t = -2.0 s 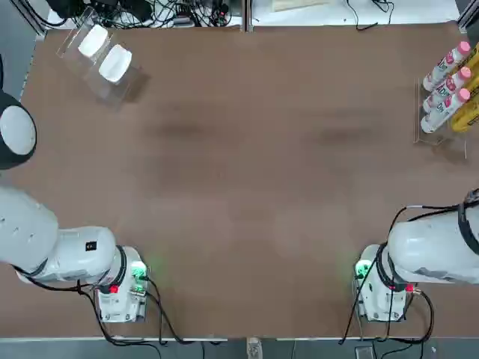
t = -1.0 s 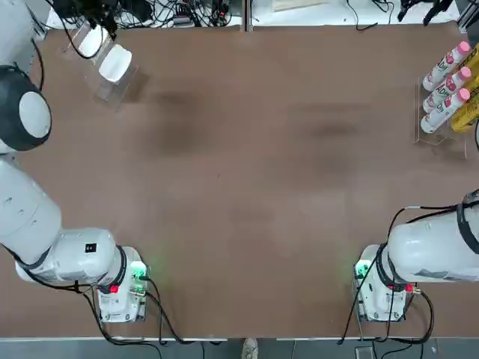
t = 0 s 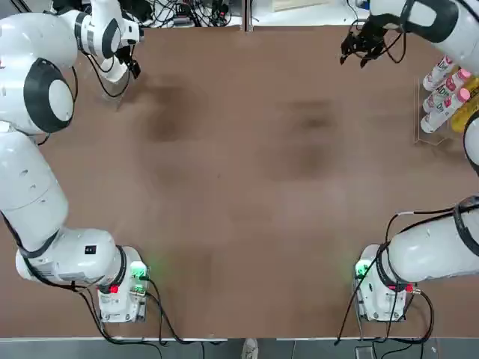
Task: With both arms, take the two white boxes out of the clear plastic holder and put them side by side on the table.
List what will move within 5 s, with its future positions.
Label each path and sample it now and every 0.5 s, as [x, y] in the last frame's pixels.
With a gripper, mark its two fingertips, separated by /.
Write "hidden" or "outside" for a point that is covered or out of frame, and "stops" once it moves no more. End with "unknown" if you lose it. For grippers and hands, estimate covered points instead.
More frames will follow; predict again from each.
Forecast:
white rounded box: [115, 64] [116, 64] [117, 64] [151, 79] [193, 97] [236, 115] [260, 128] [269, 133] stops
left gripper: [117, 67]/[136, 78] [117, 66]/[134, 75] [118, 65]/[131, 72] [151, 78]/[165, 84] [192, 94]/[207, 100] [234, 110]/[249, 116] [256, 120]/[272, 129] [259, 120]/[278, 118] [213, 71]/[237, 68] [152, 55]/[177, 52] [102, 49]/[125, 54]
right gripper: [341, 64]/[362, 67] [324, 76]/[343, 81] [307, 88]/[325, 95] [300, 91]/[317, 100] [295, 93]/[313, 102] [291, 94]/[309, 104] [291, 94]/[309, 104] [291, 94]/[309, 104] [284, 96]/[302, 108] [279, 103]/[297, 114] [272, 116]/[289, 127]

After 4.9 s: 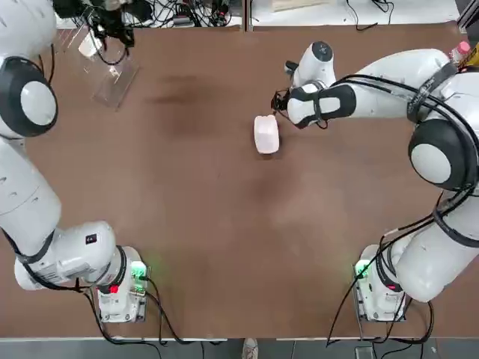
white rounded box: [266, 135] [266, 135] [266, 135] [266, 135] [275, 119] [286, 100] [318, 80] [339, 72] [337, 67] [332, 65] [326, 77]
white rounded box: [93, 41] [93, 41] [92, 42] [92, 43] [117, 46] [148, 51] [200, 69] [249, 98] [271, 115] stops
left gripper: [105, 49]/[128, 53] [91, 46]/[111, 56] [90, 48]/[104, 59] [89, 49]/[101, 57] [113, 49]/[125, 58] [144, 49]/[157, 59] [195, 65]/[209, 74] [244, 94]/[257, 102] [264, 109]/[279, 111] [265, 95]/[284, 92] [213, 40]/[236, 31]
right gripper: [273, 114]/[290, 124] [266, 127]/[282, 137] [265, 132]/[279, 141] [265, 132]/[277, 140] [274, 115]/[285, 124] [286, 94]/[296, 104] [322, 72]/[328, 84] [345, 65]/[349, 79] [341, 62]/[344, 77] [334, 61]/[333, 76] [329, 71]/[326, 86]

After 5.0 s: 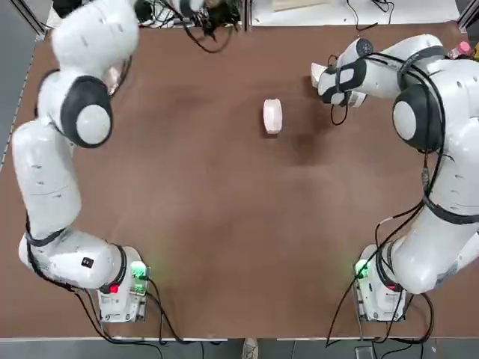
white rounded box: [273, 117] [273, 117] [273, 117] [273, 117] [273, 117] [273, 117] [273, 117] [273, 117] [273, 117] [273, 114] [280, 103]
left gripper: [213, 40]/[236, 31] [160, 25]/[183, 21] [112, 21]/[134, 22] [95, 22]/[117, 23] [90, 18]/[112, 21] [90, 18]/[112, 21] [88, 16]/[110, 19] stops
right gripper: [329, 71]/[326, 86] [329, 70]/[326, 85] [328, 66]/[323, 89] [321, 69]/[318, 94] [301, 82]/[311, 102] [284, 85]/[301, 99] [274, 99]/[291, 111] [270, 108]/[287, 118] [269, 113]/[283, 121] [270, 111]/[281, 118] [279, 96]/[289, 105]

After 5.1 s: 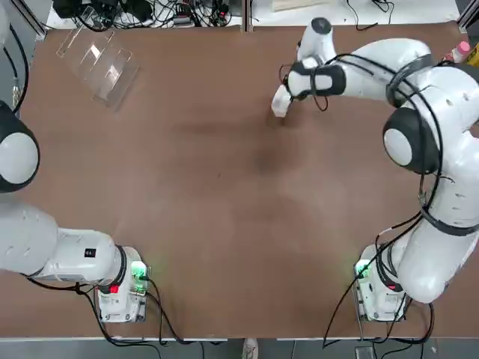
white rounded box: [283, 100] [304, 66] [347, 55] [367, 61] [364, 72] [357, 82] [355, 82] stops
right gripper: [282, 92]/[292, 101] [308, 58]/[314, 70] [352, 49]/[355, 63] [371, 57]/[370, 70] [368, 67]/[365, 80] [362, 76]/[358, 90] [359, 77]/[356, 91] [359, 76]/[356, 92] [359, 74]/[353, 95] [351, 69]/[350, 94] [346, 55]/[354, 80]

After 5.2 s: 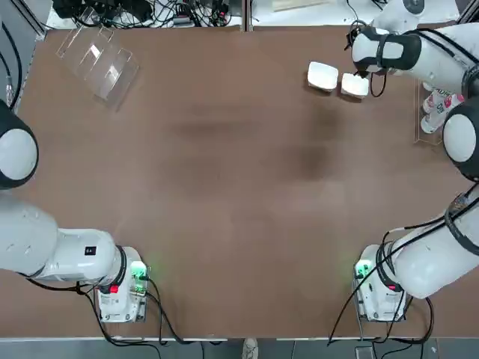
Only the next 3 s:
right gripper: [344, 49]/[356, 75] [348, 37]/[370, 49] [352, 34]/[375, 41] [369, 24]/[393, 30] [385, 14]/[410, 18] outside outside

